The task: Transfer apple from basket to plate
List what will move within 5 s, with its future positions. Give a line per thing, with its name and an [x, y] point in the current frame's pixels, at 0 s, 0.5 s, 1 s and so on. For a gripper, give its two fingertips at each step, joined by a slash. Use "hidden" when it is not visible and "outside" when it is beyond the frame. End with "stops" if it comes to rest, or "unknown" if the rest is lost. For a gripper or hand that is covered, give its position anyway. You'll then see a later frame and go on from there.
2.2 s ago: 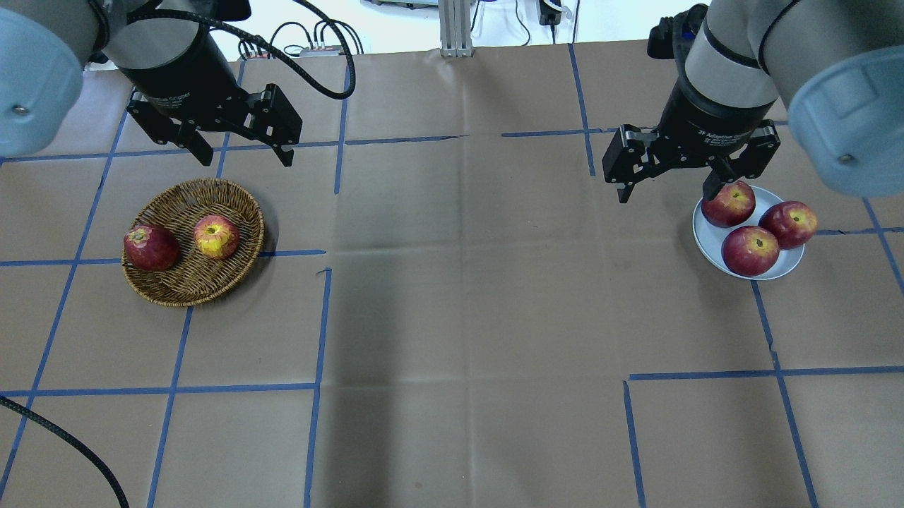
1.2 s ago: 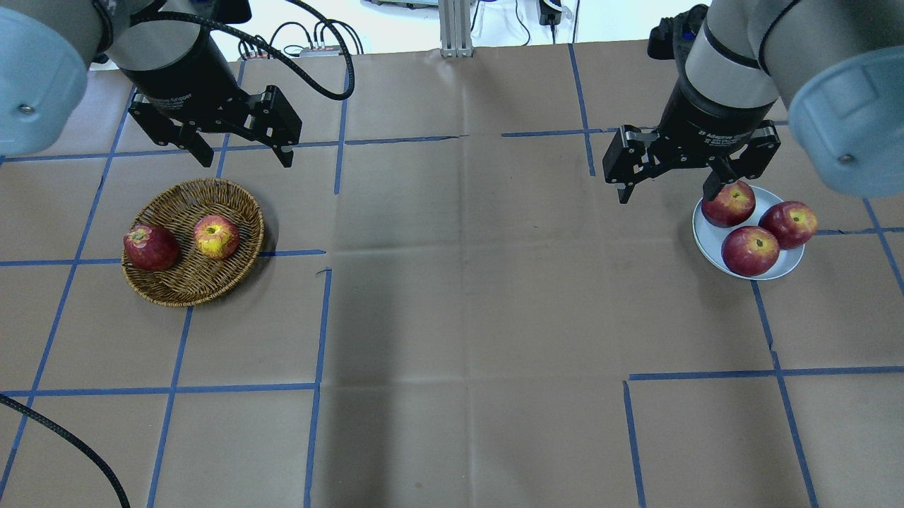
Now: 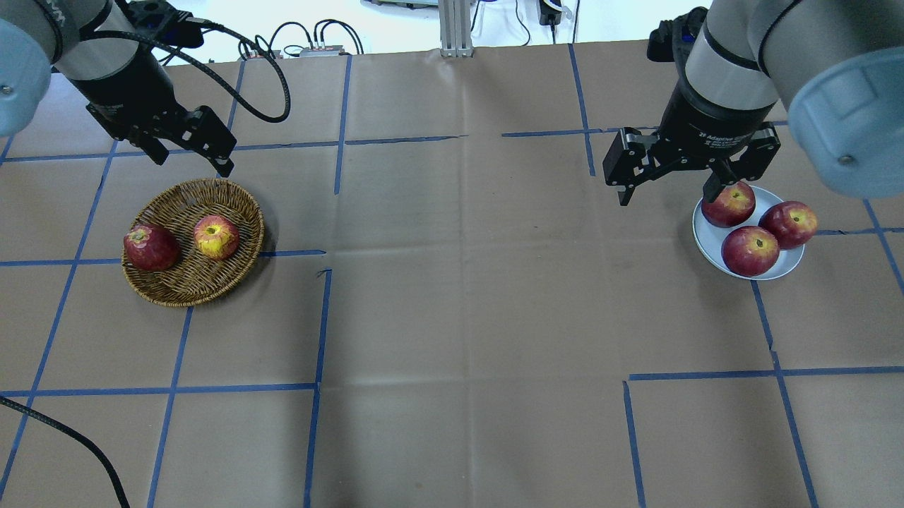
red-yellow apple: [215, 236] [215, 236] [215, 236] [215, 236] [215, 236] [215, 236] [215, 236] [228, 223] [282, 209] [361, 214] [405, 224]
robot's left gripper: [168, 159]/[228, 170] [166, 161]/[215, 175] [172, 189]/[218, 201] [191, 212]/[232, 228] [199, 217]/[237, 233] [199, 229]/[237, 244] [206, 237]/[241, 251] [214, 230]/[237, 239] [274, 204]/[300, 209] [373, 224]/[402, 224] [438, 230]/[466, 229]

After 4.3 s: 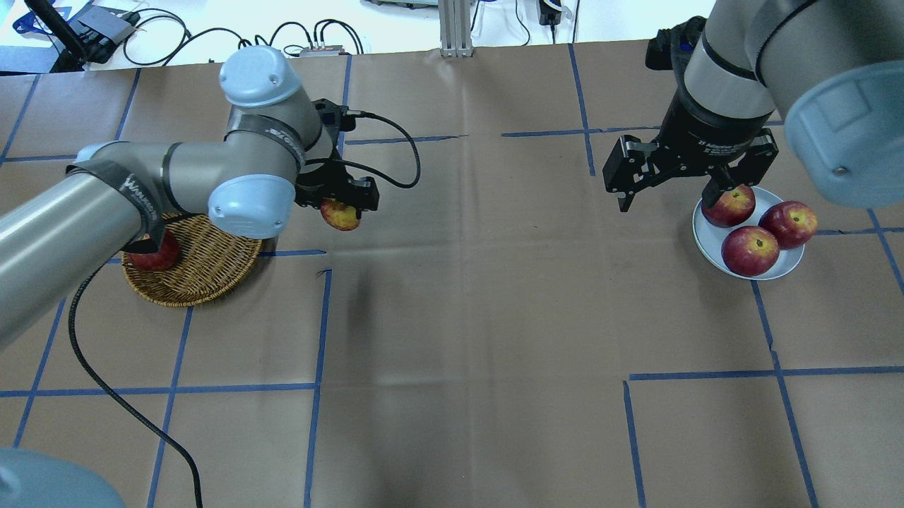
red-yellow apple: [340, 210] [385, 219] [429, 228] [470, 237] stops
robot's left gripper: [329, 212]/[357, 214] [412, 229]/[440, 228] [452, 234]/[480, 233] [455, 240]/[482, 240] [453, 242]/[484, 242] [449, 243]/[488, 242] [442, 226]/[492, 225] [388, 161]/[447, 170] [236, 128]/[305, 142] [208, 151]/[280, 161] [212, 189]/[284, 200]
robot's right gripper: [625, 204]/[703, 202] [625, 204]/[702, 202] [625, 204]/[702, 202] [625, 204]/[702, 202] [625, 204]/[702, 202] [625, 204]/[702, 202] [625, 204]/[703, 201] [627, 202]/[704, 199] [631, 190]/[709, 187] [564, 169]/[636, 169] [465, 182]/[526, 186]

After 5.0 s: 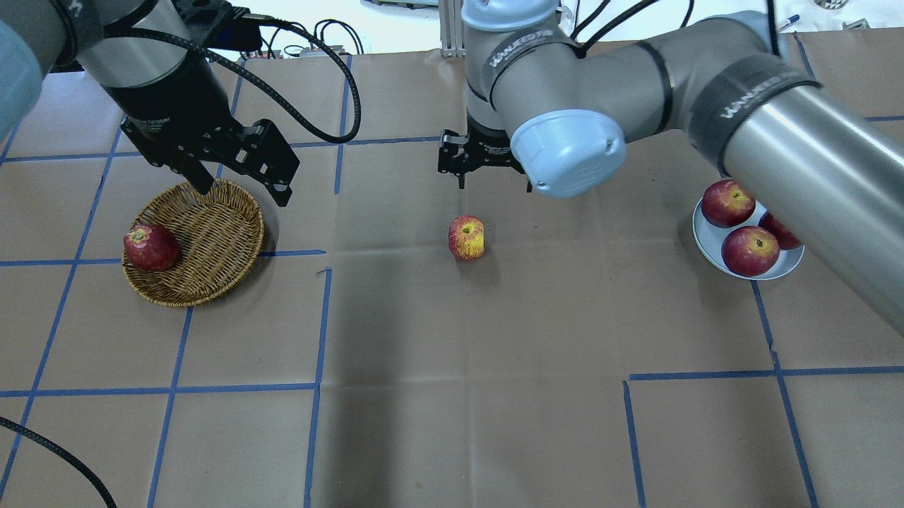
red-yellow apple: [466, 237] [466, 238] [466, 238] [466, 238] [467, 226] [503, 181] [661, 170] [783, 169] [780, 200] [778, 207] [776, 206]
robot's left gripper: [212, 189]/[284, 200] [207, 185]/[279, 198] [215, 201]/[285, 214] [220, 214]/[289, 227] [221, 214]/[290, 227] [220, 217]/[289, 230] stops
robot's right gripper: [464, 183]/[525, 187] [438, 204]/[492, 209] [447, 223]/[497, 226] [450, 229]/[495, 232] [457, 220]/[484, 223] [490, 174]/[520, 174] [643, 147]/[676, 142] [767, 168]/[798, 161] [757, 203]/[785, 198] stops

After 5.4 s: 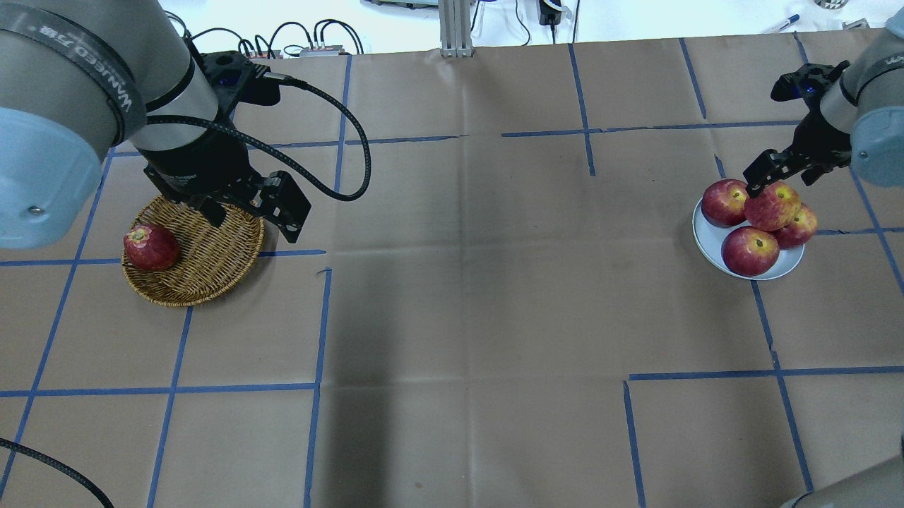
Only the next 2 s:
robot's right gripper: [752, 192]/[804, 181] [743, 164]/[802, 153] [657, 182]/[729, 176] [617, 199]/[693, 194] [628, 194]/[705, 191]

